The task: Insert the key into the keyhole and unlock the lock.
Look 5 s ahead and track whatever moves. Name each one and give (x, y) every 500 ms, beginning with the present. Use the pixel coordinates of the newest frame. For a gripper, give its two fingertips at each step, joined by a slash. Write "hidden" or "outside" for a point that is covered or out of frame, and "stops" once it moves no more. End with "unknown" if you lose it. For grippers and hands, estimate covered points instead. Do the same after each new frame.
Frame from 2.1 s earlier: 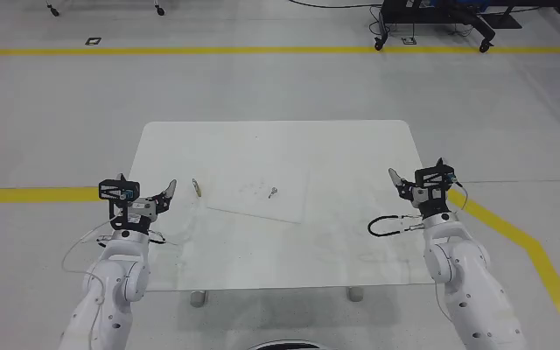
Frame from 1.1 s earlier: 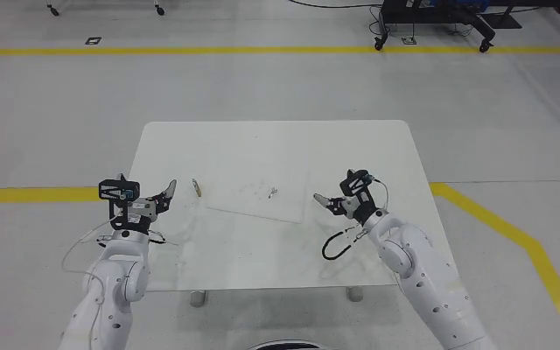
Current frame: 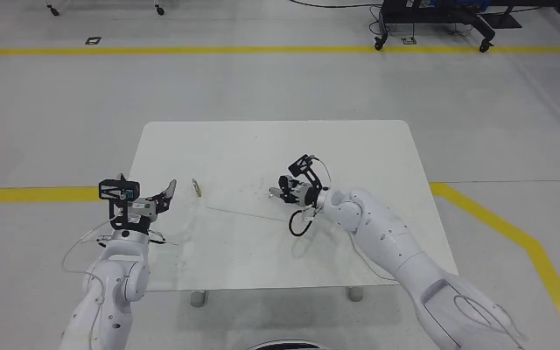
small silver key: (273, 193) (273, 193) (273, 193) (279, 182) (297, 176) (297, 176) (293, 177) (287, 180) (281, 182) (278, 182) (276, 181)
robot's left gripper: (122, 177)/(180, 183) (122, 177)/(180, 183) (122, 177)/(180, 183) (122, 177)/(180, 183) (122, 177)/(180, 183) (169, 173)/(209, 184) (231, 175)/(249, 184) (255, 179)/(259, 185) (265, 182)/(271, 189) (274, 183)/(277, 185) (275, 183)/(275, 183)
robot's right gripper: (268, 191)/(279, 182) (268, 188)/(279, 180) (268, 187)/(268, 186) (277, 172)/(277, 171) (298, 167)/(298, 167) (298, 167)/(298, 167) (298, 167)/(298, 167) (288, 170)/(288, 170) (282, 171)/(282, 171) (276, 173)/(276, 173) (275, 174)/(275, 174)

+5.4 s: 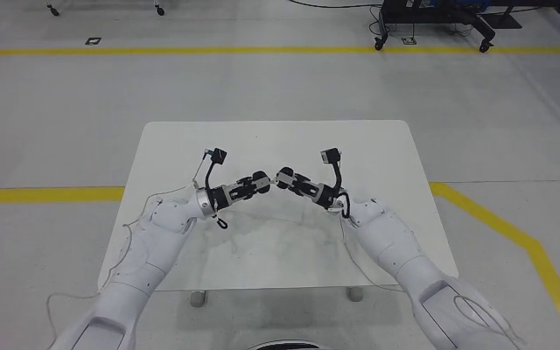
brass padlock: (197, 188) (197, 188) (197, 188) (197, 188) (197, 188) (197, 188) (197, 188) (197, 188) (201, 188) (207, 187) (213, 187)
robot's left gripper: (271, 180)/(271, 180) (267, 181)/(267, 181) (269, 184)/(269, 184) (269, 183)/(269, 183) (251, 171)/(255, 172) (175, 183)/(198, 196) (182, 193)/(219, 203) (190, 188)/(211, 190) (184, 185)/(205, 185) (194, 183)/(200, 183) (207, 179)/(207, 179)
robot's right gripper: (276, 174)/(276, 174) (275, 183)/(274, 182) stops

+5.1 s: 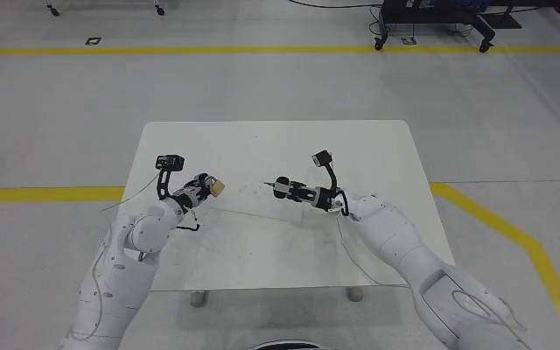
small silver key: (270, 184) (270, 184) (276, 179) (292, 168) (303, 163) (290, 169) (270, 177) (266, 175) stops
brass padlock: (214, 186) (232, 186) (236, 190) (249, 185) (255, 171) (254, 169) (253, 165) (251, 166) (249, 164) (247, 162) (249, 158)
robot's left gripper: (212, 180)/(213, 180) (236, 179)/(237, 179) (240, 186)/(240, 186) (255, 178)/(256, 177) (259, 166)/(259, 166) (258, 163)/(258, 163) (254, 158)/(254, 157) (253, 160)/(253, 160) (253, 160)/(253, 159) (248, 155)/(248, 155) (249, 151)/(249, 150)
robot's right gripper: (272, 185)/(272, 185) (272, 185)/(272, 185) (272, 185)/(272, 185) (300, 167)/(300, 167) (304, 165)/(304, 165) (289, 173)/(289, 173) (270, 179)/(270, 179) (267, 177)/(267, 177) (265, 177)/(264, 177) (266, 174)/(266, 174) (267, 169)/(267, 169)

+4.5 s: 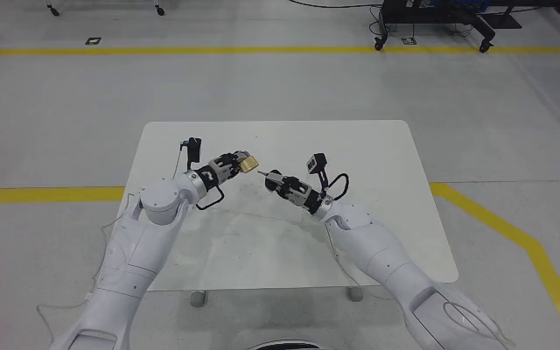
small silver key: (264, 174) (264, 172) (272, 171) (274, 168) stops
brass padlock: (247, 162) (249, 158) (247, 152) (255, 153) (261, 154) (264, 155) (267, 157) stops
robot's left gripper: (248, 155)/(248, 155) (249, 151)/(249, 150) (246, 146)/(246, 145) (254, 145)/(254, 145) (260, 146)/(260, 145) (264, 148)/(264, 147) (265, 149)/(266, 149) (268, 151)/(268, 151) stops
robot's right gripper: (266, 174)/(266, 174) (267, 169)/(267, 169) (273, 173)/(274, 173) (276, 168)/(276, 168) stops

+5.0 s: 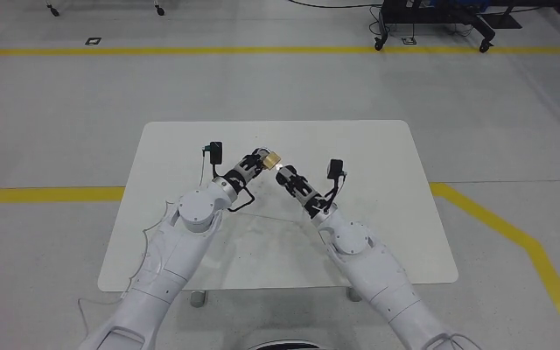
small silver key: (277, 166) (278, 166) (276, 166) (276, 166) (277, 167) (278, 168) (280, 168) (281, 169) (283, 170) (282, 174) (274, 189)
brass padlock: (270, 158) (270, 159) (268, 158) (268, 159) (269, 159) (271, 161) (272, 161) (273, 160) (274, 161) (275, 164) (270, 178)
robot's left gripper: (269, 152)/(269, 152) (269, 151)/(269, 150) (267, 150)/(267, 150) (268, 150)/(268, 150) (269, 151)/(269, 151) (271, 153)/(271, 152) (272, 153)/(272, 153) (272, 152)/(272, 152) (273, 151)/(273, 151) (273, 151)/(273, 150) (274, 168)/(274, 168)
robot's right gripper: (279, 167)/(279, 168) (282, 164)/(282, 171) (284, 166)/(280, 175) (278, 166)/(274, 176) (277, 168)/(275, 172) (277, 169)/(277, 170) (279, 170)/(279, 170) (283, 171)/(283, 171) (284, 171)/(284, 171) (304, 156)/(280, 181) (336, 153)/(293, 182)

